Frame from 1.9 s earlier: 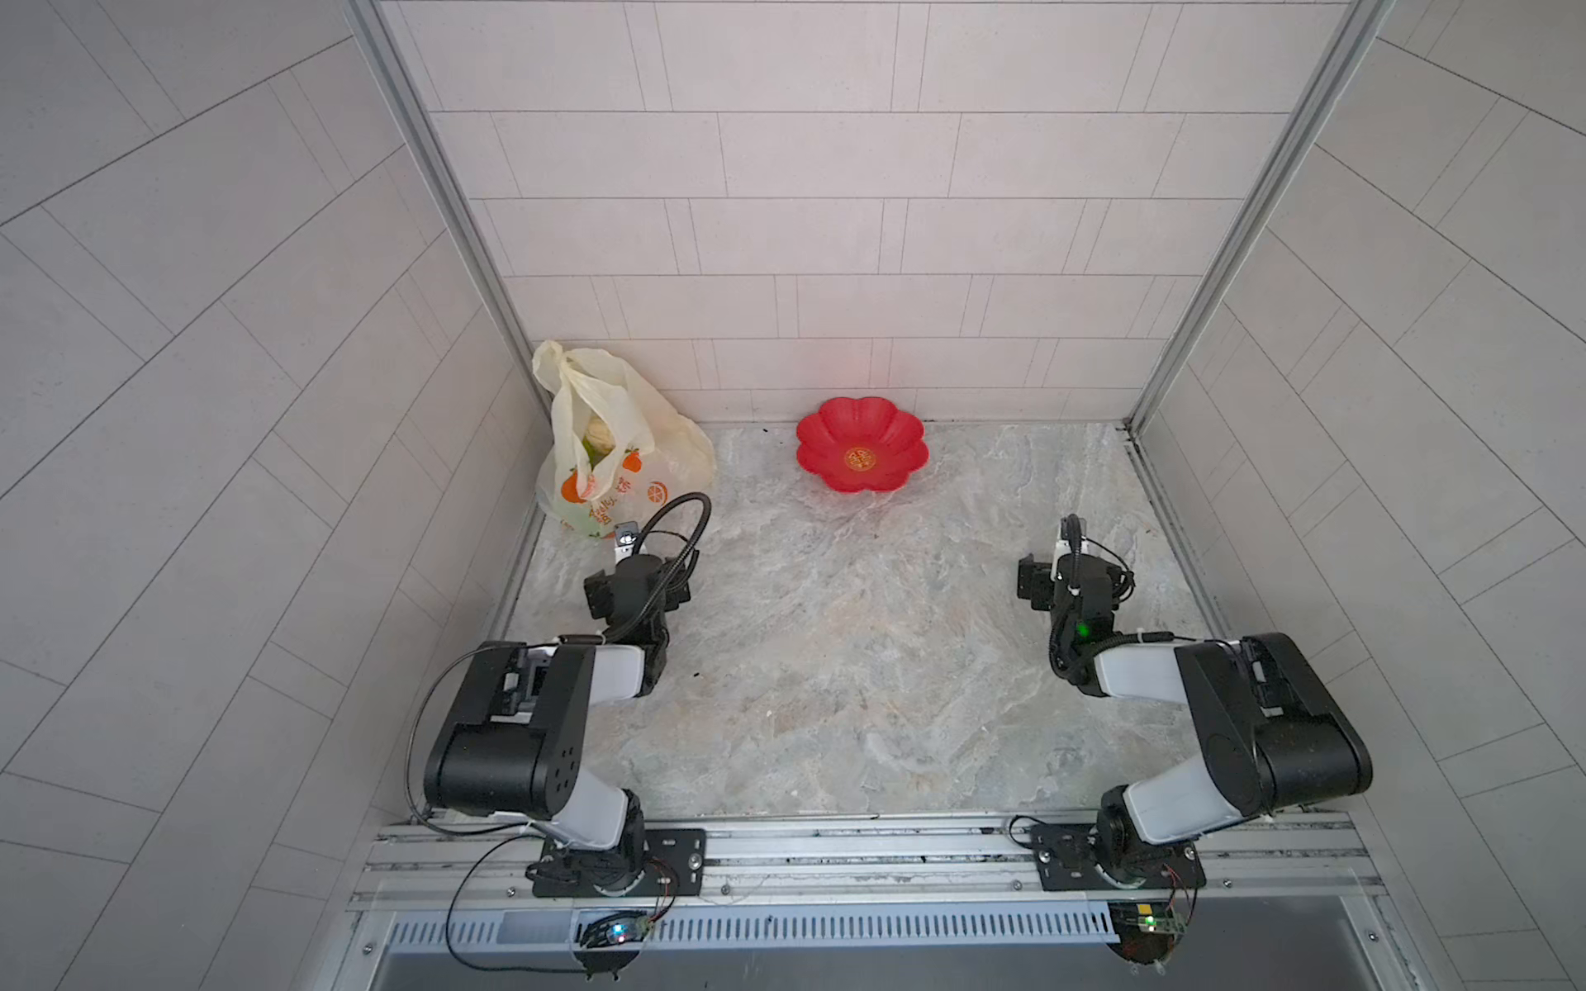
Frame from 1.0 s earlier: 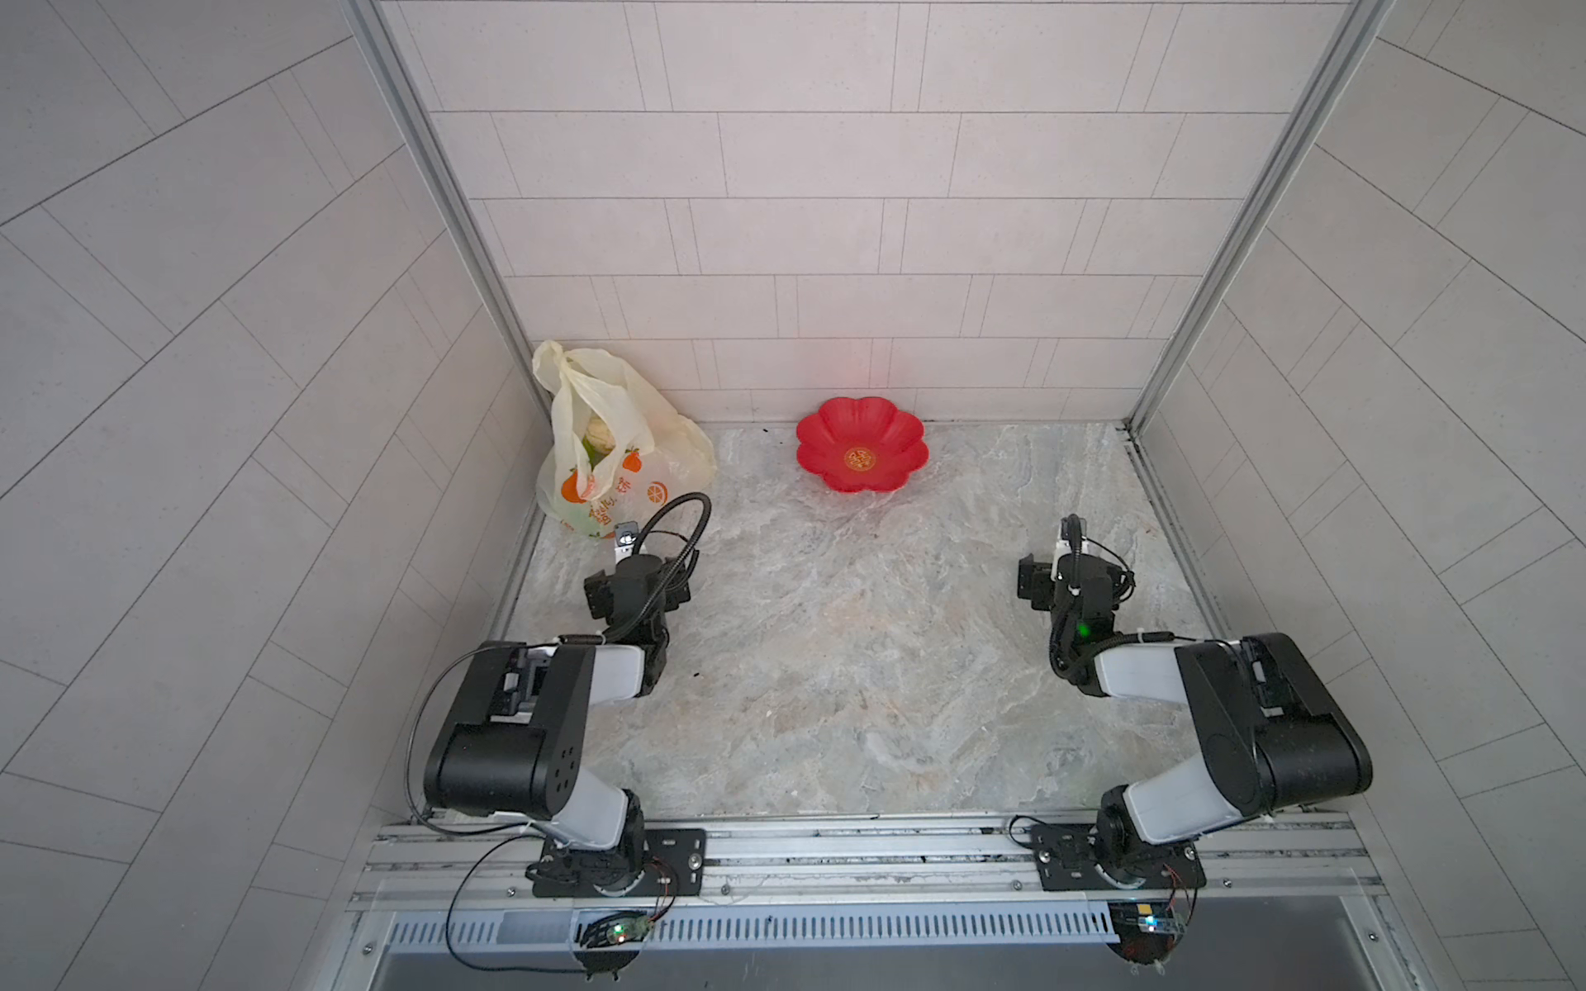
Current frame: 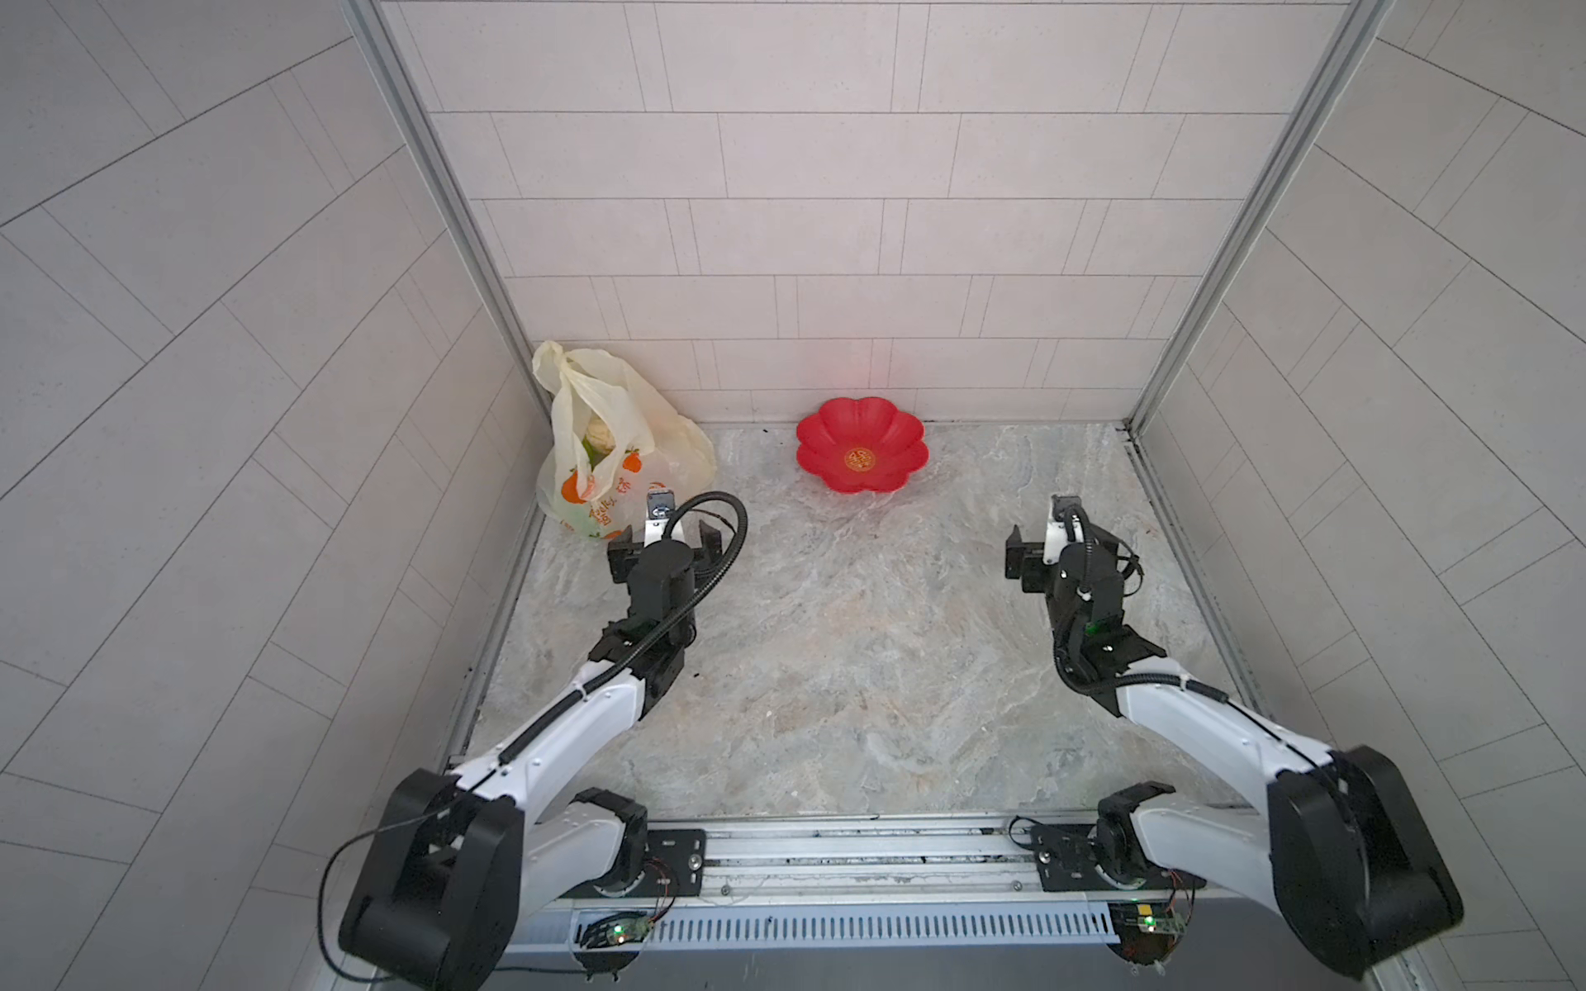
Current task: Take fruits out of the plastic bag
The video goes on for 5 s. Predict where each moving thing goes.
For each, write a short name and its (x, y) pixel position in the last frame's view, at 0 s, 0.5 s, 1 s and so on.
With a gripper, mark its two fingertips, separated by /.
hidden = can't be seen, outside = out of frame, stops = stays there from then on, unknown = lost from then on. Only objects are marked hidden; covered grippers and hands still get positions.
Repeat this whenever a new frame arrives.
cream plastic bag with fruit print: (622, 451) (622, 451) (622, 451) (622, 451) (633, 457) (686, 486) (756, 540) (805, 589) stops
green grapes: (595, 451) (595, 451) hidden (595, 451) (595, 451) hidden hidden hidden hidden hidden (778, 567)
pale beige fruit: (597, 431) (597, 431) hidden (597, 431) (597, 431) hidden hidden hidden (808, 550) stops
left gripper: (617, 535)/(711, 528) (615, 478)/(699, 487) (602, 363)/(674, 367) (554, 354)/(613, 352) (582, 379)/(614, 377) (639, 402)/(659, 403) (720, 453)/(733, 456) (789, 512)/(804, 510) (724, 561)/(741, 532) (728, 569)/(740, 540) (732, 577)/(739, 549)
right gripper: (1014, 533)/(1108, 540) (1064, 549)/(1075, 497) (1044, 605)/(1040, 555) (1035, 618)/(1025, 566) (1031, 620)/(1021, 571) (1033, 614)/(1023, 566) (1030, 606)/(1019, 556) (996, 611)/(978, 560) (910, 645)/(881, 587) (886, 622)/(863, 571) (862, 599)/(845, 556)

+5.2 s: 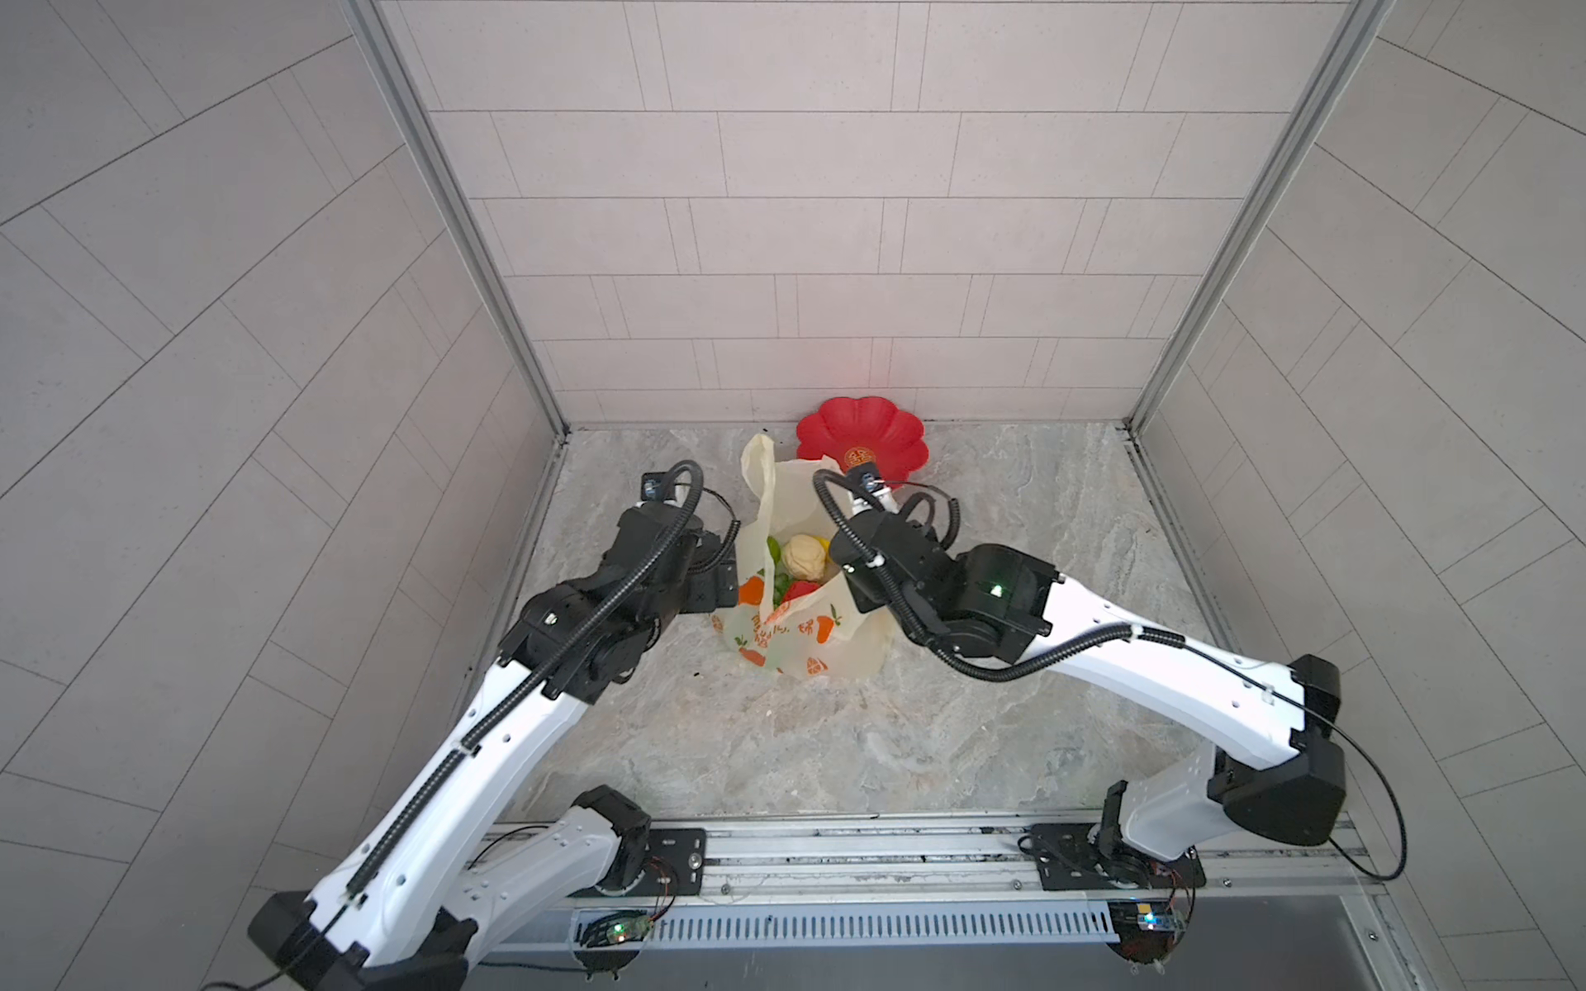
cream plastic bag with fruit print: (805, 577) (813, 574) (832, 566) (826, 586) (824, 590) (821, 590) (824, 591) stops
left gripper: (734, 580)/(738, 552) (755, 546)/(761, 533) (743, 547)/(750, 537) (706, 598)/(714, 588) (708, 599)/(717, 585) (723, 585)/(748, 556) (792, 575)/(810, 552) (757, 571)/(768, 559) (729, 569)/(736, 559) (741, 586)/(746, 576) (746, 592)/(751, 582)
right gripper: (852, 590)/(838, 550) (902, 590)/(894, 568) (971, 569)/(968, 555) (970, 611)/(967, 598) (953, 623)/(951, 610) (951, 617)/(948, 605) (961, 618)/(959, 606) (982, 614)/(979, 602) (987, 616)/(981, 594) (969, 630)/(953, 588) (926, 635)/(907, 590)

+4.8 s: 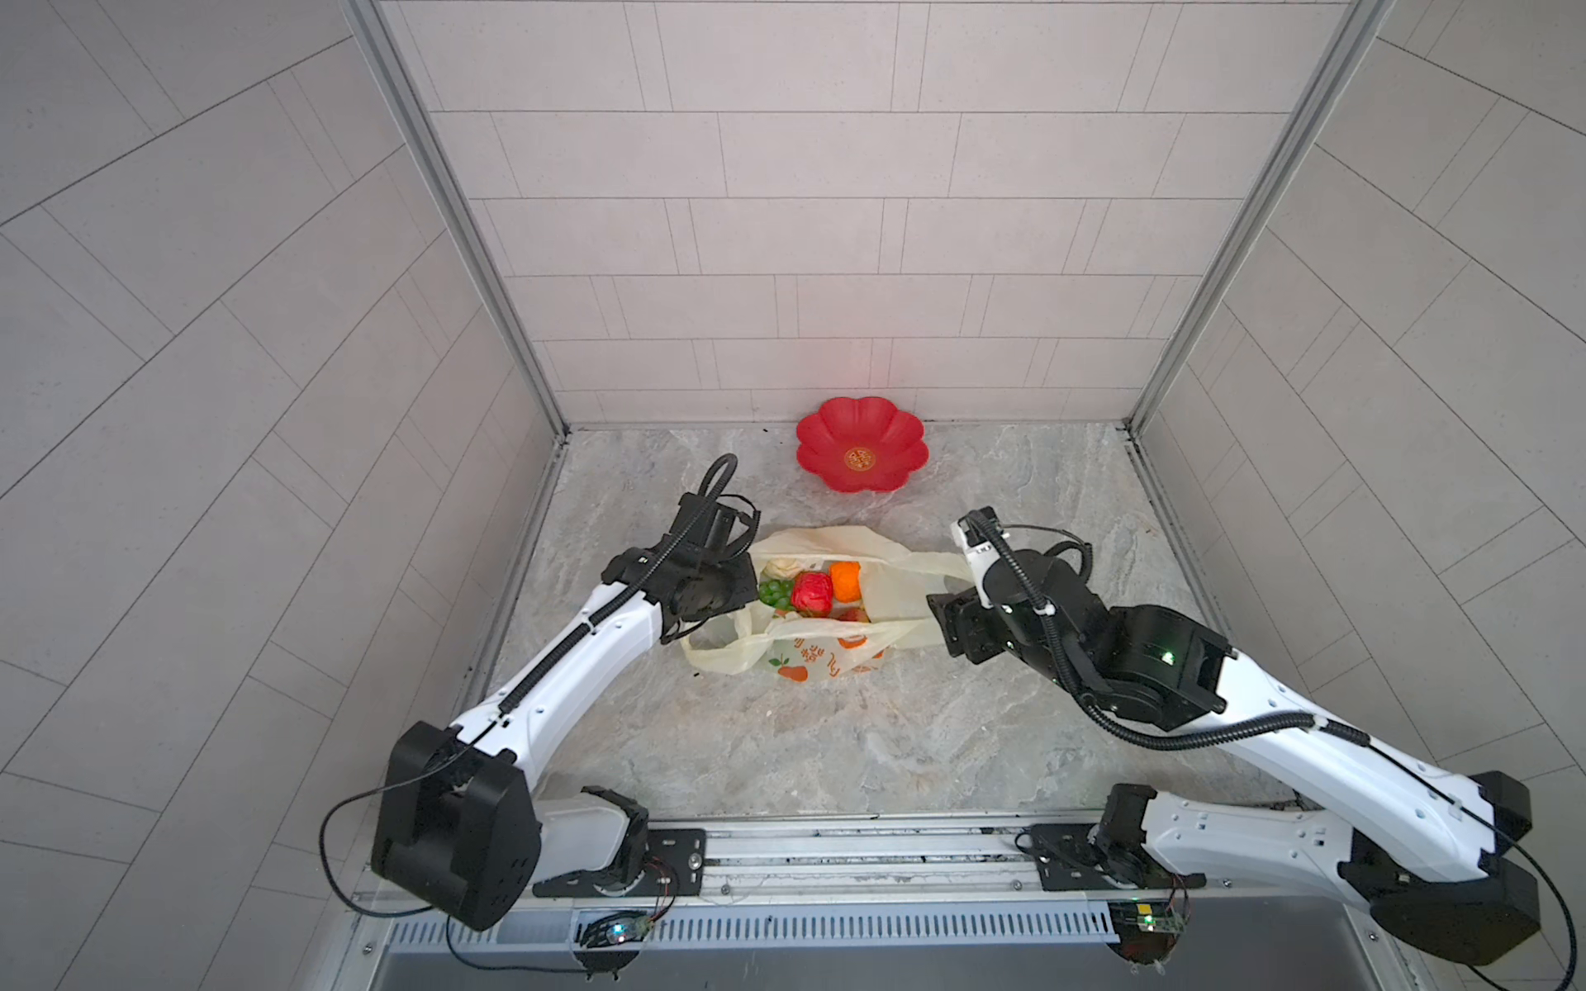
orange: (845, 580) (845, 580) (849, 580) (859, 586) (865, 594) (867, 599) (871, 597) stops
left gripper: (746, 592)/(751, 582) (746, 592)/(751, 582) (738, 590)/(743, 580) (718, 585)/(723, 575) (716, 587)/(722, 575) (745, 596)/(752, 577) (745, 631)/(756, 612) (713, 649)/(719, 638) (744, 654)/(751, 644) (746, 654)/(751, 644) (735, 640)/(740, 630)
right gripper: (952, 647)/(929, 597) (888, 617)/(874, 580) (881, 599)/(872, 577) (908, 598)/(902, 583) (928, 599)/(923, 589) (925, 595)/(920, 585) (930, 593)/(925, 583) (947, 575)/(942, 565) (952, 570)/(944, 550) (937, 614)/(927, 577) (945, 622)/(940, 600)

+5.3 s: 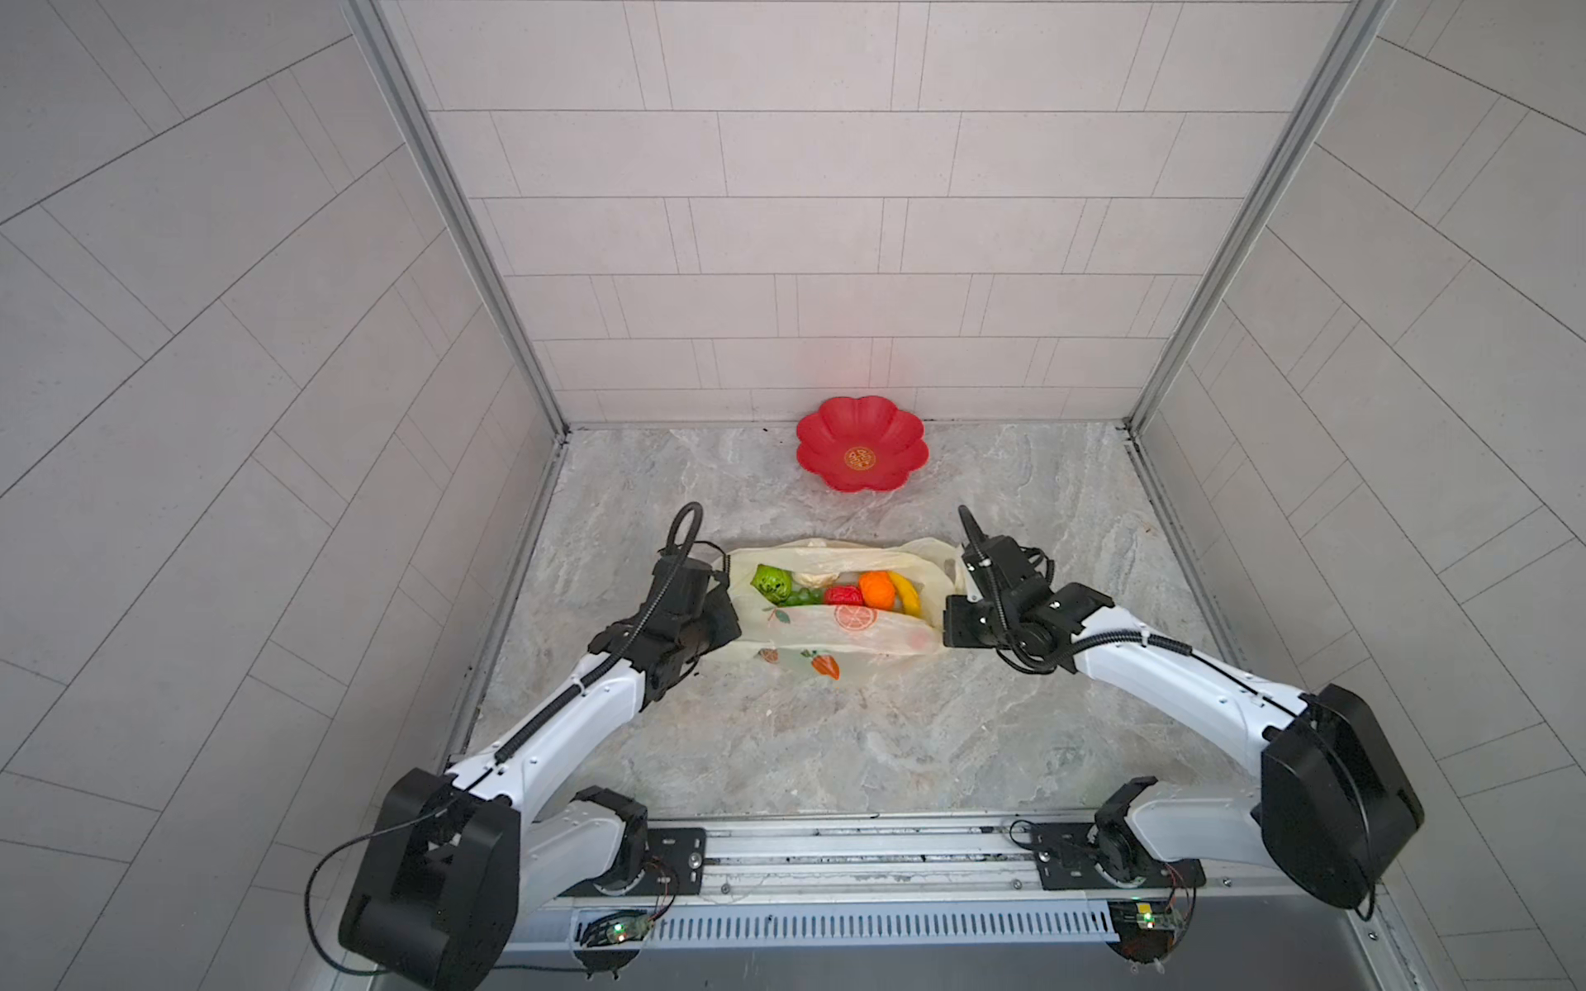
left gripper: (729, 632)/(734, 622) (736, 632)/(741, 622) (755, 625)/(770, 604) (765, 619)/(777, 605) (739, 621)/(746, 611) (726, 628)/(731, 619) (726, 641)/(731, 631) stops
right gripper: (949, 627)/(947, 612) (944, 619)/(942, 609) (934, 631)/(929, 620) (949, 626)/(945, 614) (961, 612)/(959, 602) (947, 610)/(941, 593) (926, 616)/(911, 581) (833, 609)/(819, 587) (837, 583)/(826, 567) (859, 567)/(847, 550) (898, 585)/(885, 565)

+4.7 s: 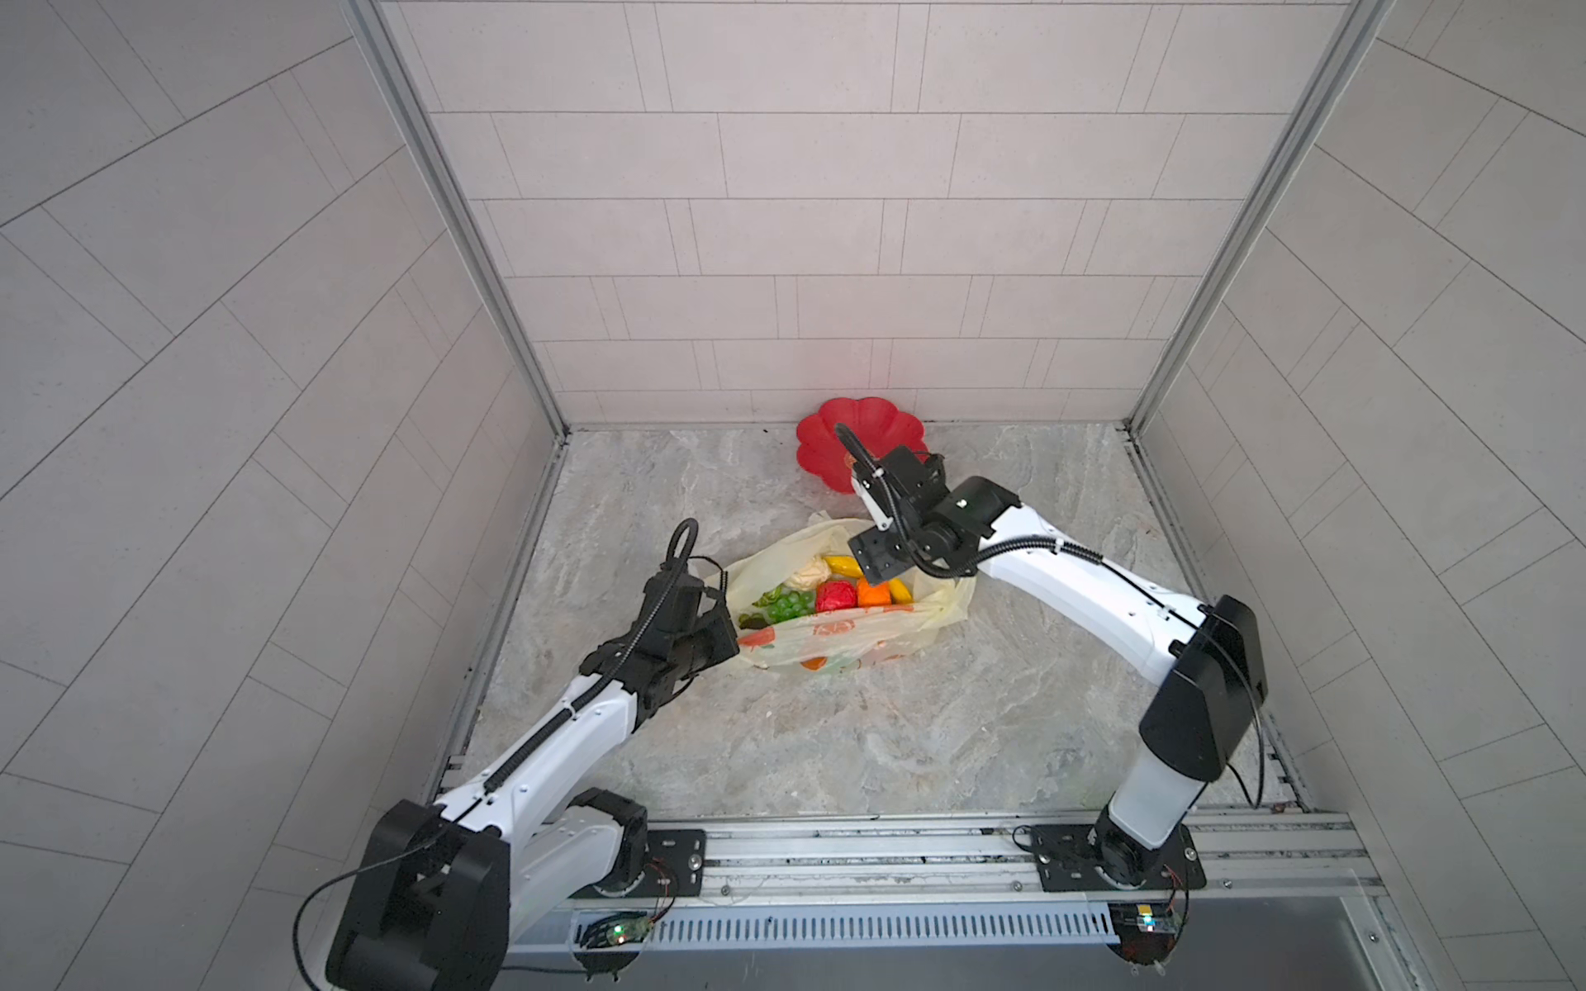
cream plastic bag with fruit print: (842, 597) (842, 597) (828, 617) (790, 582) (746, 552) stops
green grapes: (783, 605) (786, 605) (798, 622) (751, 597) (719, 587) stops
red apple: (835, 597) (835, 597) (840, 609) (790, 582) (746, 555) stops
orange: (872, 592) (872, 592) (875, 607) (825, 572) (771, 538) stops
yellow banana: (875, 575) (875, 575) (904, 612) (830, 557) (758, 518) (744, 518) stops
pale beige fruit: (808, 575) (808, 572) hidden (768, 560) (719, 533) stops
pinkish red fruit: hidden hidden (867, 637) hidden (771, 572) stops
dark brown fruit: (751, 622) (753, 622) (753, 632) (714, 614) (682, 595) (679, 602) (679, 602) hidden hidden hidden hidden
left gripper: (729, 644)/(734, 634) (736, 644)/(741, 634) (724, 652)/(731, 642) (684, 632)/(691, 622) (669, 607)/(677, 597) (679, 617)/(686, 607) stops
right gripper: (870, 560)/(857, 543) (922, 607)/(909, 585) (939, 652)/(929, 634) (875, 590)/(865, 572) (790, 543)/(781, 523) (778, 538)/(768, 515) (820, 518)/(808, 483) (917, 478)/(919, 443) (904, 471)/(904, 451) (909, 479)/(910, 463) (928, 495)/(931, 483)

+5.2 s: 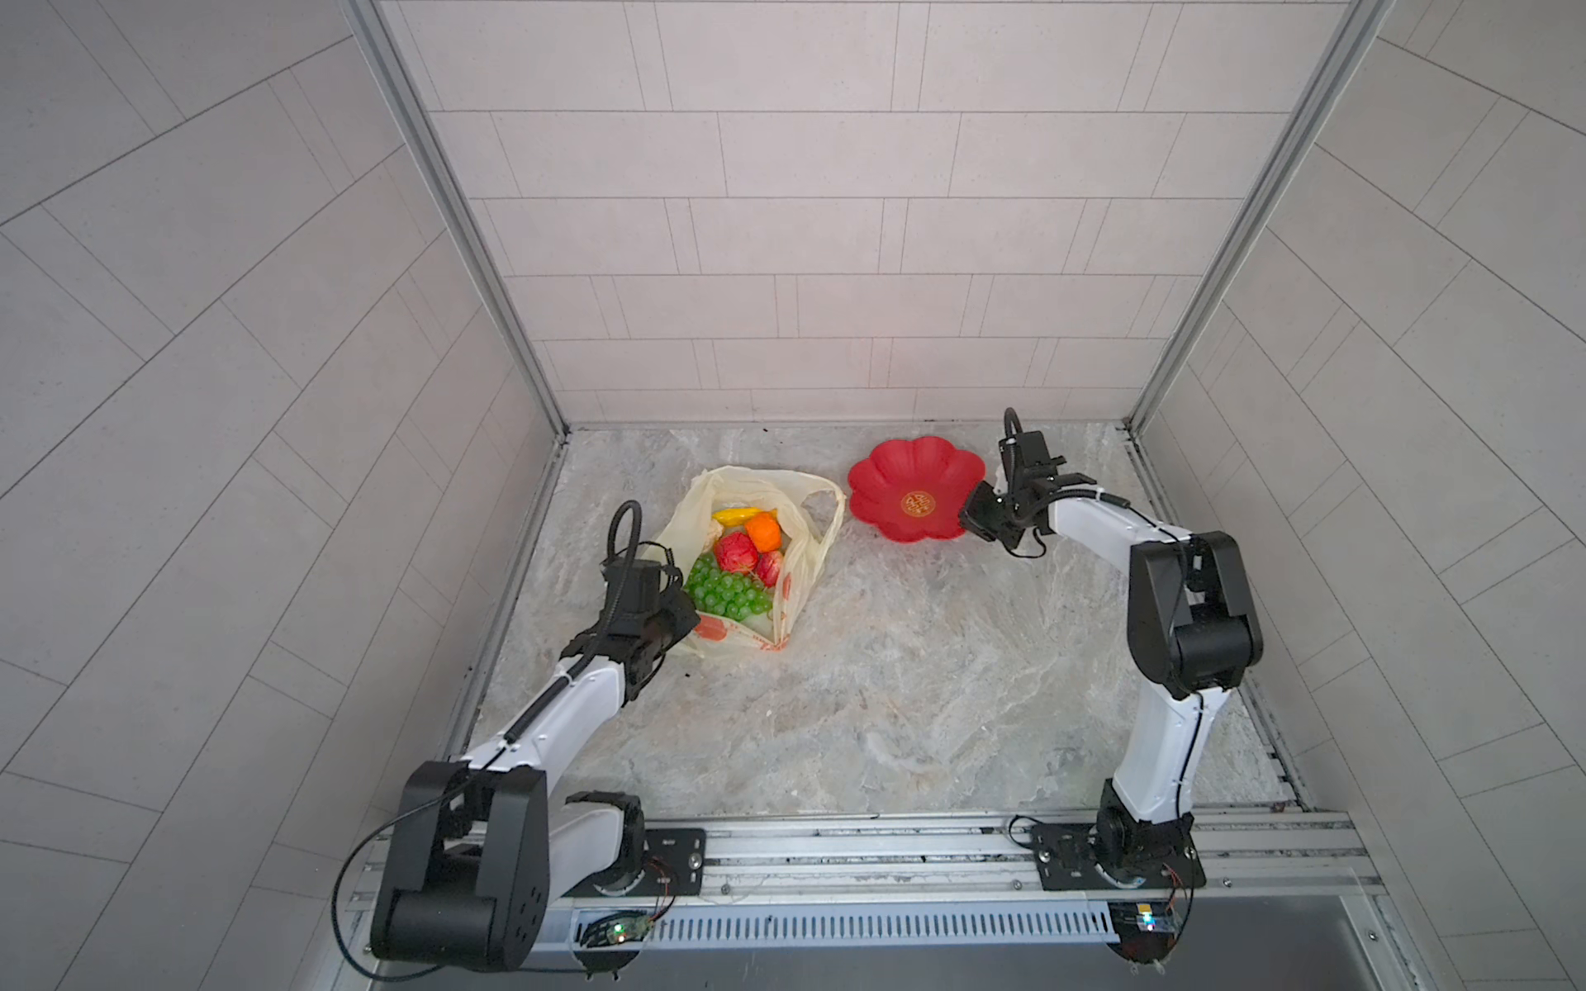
red flower-shaped bowl: (917, 488) (931, 570) (916, 612) (897, 632) stops
left gripper: (686, 617)/(694, 607) (686, 617)/(694, 607) (687, 618)/(695, 608) (689, 620)/(697, 610) (694, 633)/(701, 623) (694, 647)/(702, 637) stops
right gripper: (964, 518)/(969, 505) (987, 606)/(994, 594) (978, 648)/(986, 634) (964, 665)/(971, 649) (960, 642)/(955, 607) (835, 610)/(818, 573) (756, 579)/(739, 544) (739, 570)/(722, 539) stops

